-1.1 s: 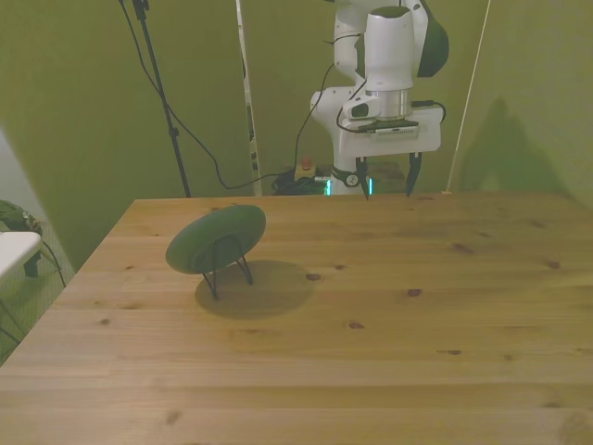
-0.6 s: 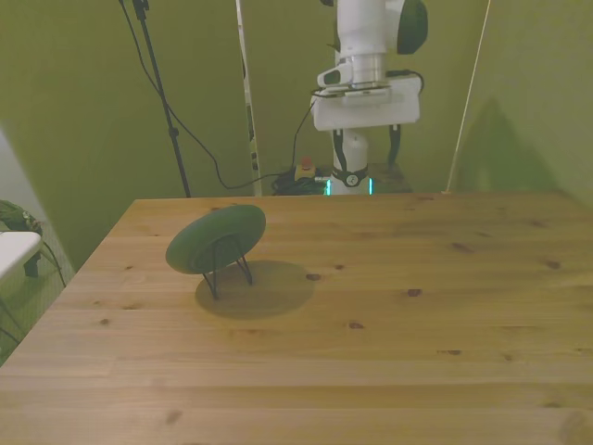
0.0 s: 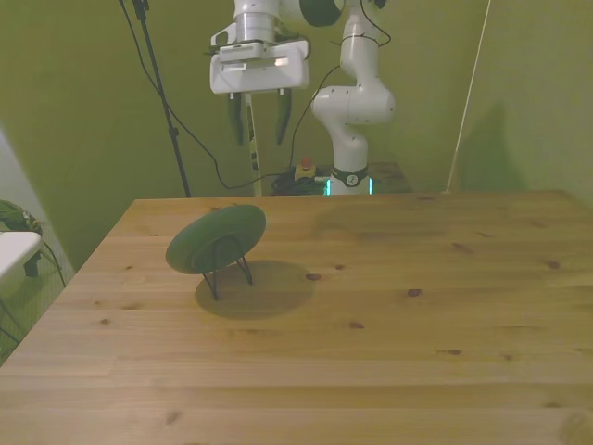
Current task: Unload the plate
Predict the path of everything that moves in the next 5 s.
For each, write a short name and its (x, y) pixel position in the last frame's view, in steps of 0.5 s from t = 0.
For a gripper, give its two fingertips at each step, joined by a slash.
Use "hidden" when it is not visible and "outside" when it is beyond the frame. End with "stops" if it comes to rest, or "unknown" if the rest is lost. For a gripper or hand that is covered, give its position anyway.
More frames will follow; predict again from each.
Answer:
green plate: (216, 239) (216, 239) (216, 239) (216, 239) (216, 239) (216, 239) (216, 239) (216, 239) (217, 241) (214, 248) (214, 224)
gripper: (238, 143)/(273, 142) (226, 153)/(263, 151) (193, 164)/(229, 161) (195, 187)/(230, 180) (210, 202)/(241, 191) (200, 213)/(229, 203) (214, 222)/(245, 210) (218, 223)/(249, 212) (224, 221)/(246, 213) (230, 218)/(236, 216) (230, 208)/(231, 208)

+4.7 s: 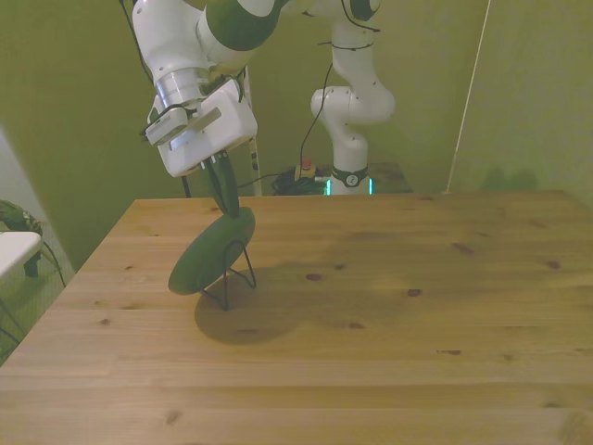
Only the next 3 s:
green plate: (212, 251) (215, 205) (235, 179) (310, 239) (316, 312) (322, 340) (325, 349)
gripper: (232, 216)/(234, 215) (228, 195)/(228, 195) (262, 113)/(262, 113) (352, 187)/(352, 187) (362, 288)/(362, 288) (380, 342)/(380, 342) (387, 329)/(387, 329)

